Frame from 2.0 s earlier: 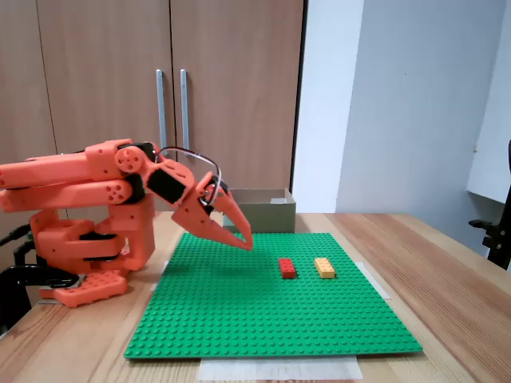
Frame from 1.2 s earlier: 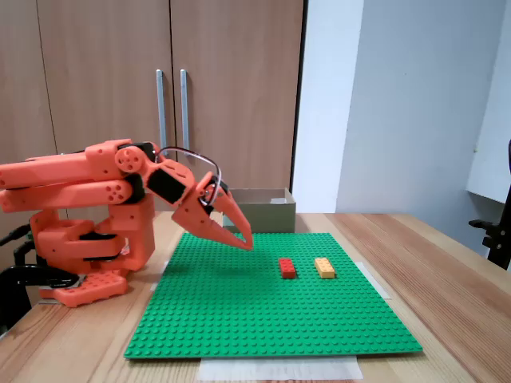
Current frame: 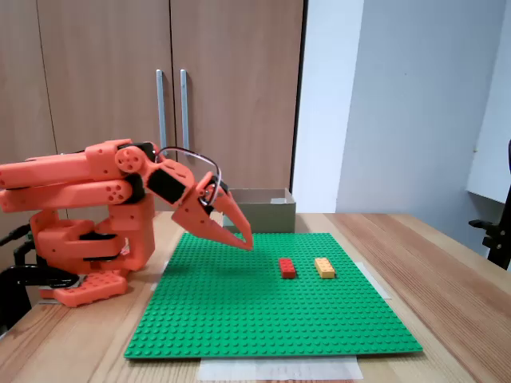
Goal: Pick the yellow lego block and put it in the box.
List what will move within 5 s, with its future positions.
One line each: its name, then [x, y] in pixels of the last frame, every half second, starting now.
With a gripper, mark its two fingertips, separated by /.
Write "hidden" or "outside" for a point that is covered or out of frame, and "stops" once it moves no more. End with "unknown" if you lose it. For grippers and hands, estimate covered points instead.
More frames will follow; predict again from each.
gripper: [246, 262]/[246, 262] [246, 262]/[246, 262] [246, 262]/[246, 262] [245, 262]/[247, 260] [245, 237]/[247, 235] [273, 210]/[277, 207] [307, 212]/[312, 209] [316, 208]/[327, 203] [316, 212]/[346, 203] [312, 229]/[336, 223] [310, 241]/[332, 235]

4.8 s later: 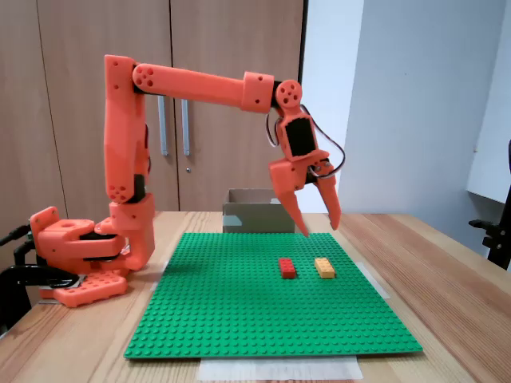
gripper: [310, 237]/[332, 232] [304, 250]/[325, 246] [299, 254]/[319, 250] [298, 255]/[318, 252] [291, 260]/[310, 257] [289, 261]/[308, 259] [291, 264]/[310, 262] [287, 255]/[305, 254] [300, 247]/[319, 244] [304, 255]/[322, 252] [318, 263]/[336, 259]

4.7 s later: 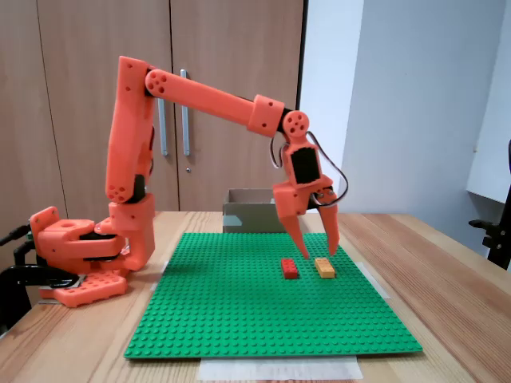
yellow lego block: [324, 267] [324, 267] [324, 267] [323, 262] [319, 234] [316, 207] [291, 148] [285, 143] [274, 156] [274, 160] [276, 184]
gripper: [309, 261]/[327, 258] [317, 268]/[335, 265] [317, 272]/[334, 269] [316, 272]/[328, 270] [314, 268]/[323, 267] [313, 222]/[322, 220] [288, 153]/[296, 148] [282, 150]/[289, 145] [270, 162]/[275, 157] [275, 166]/[279, 162] [275, 185]/[279, 182]

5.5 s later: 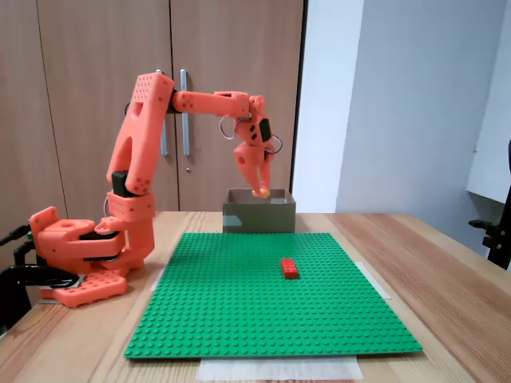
gripper: [259, 196]/[263, 193] [257, 222]/[261, 220] [255, 222]/[265, 215] [258, 184]/[266, 176] [278, 147]/[282, 141] [283, 139]/[283, 139] [273, 199]/[273, 199] [261, 239]/[261, 239] [257, 253]/[257, 253] [255, 255]/[255, 255] [248, 261]/[248, 261]

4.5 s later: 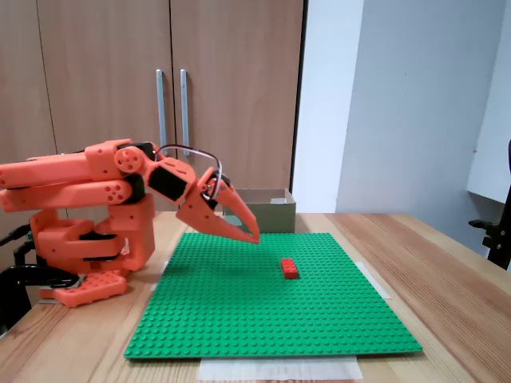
gripper: [255, 255]/[255, 255] [248, 261]/[248, 261] stops

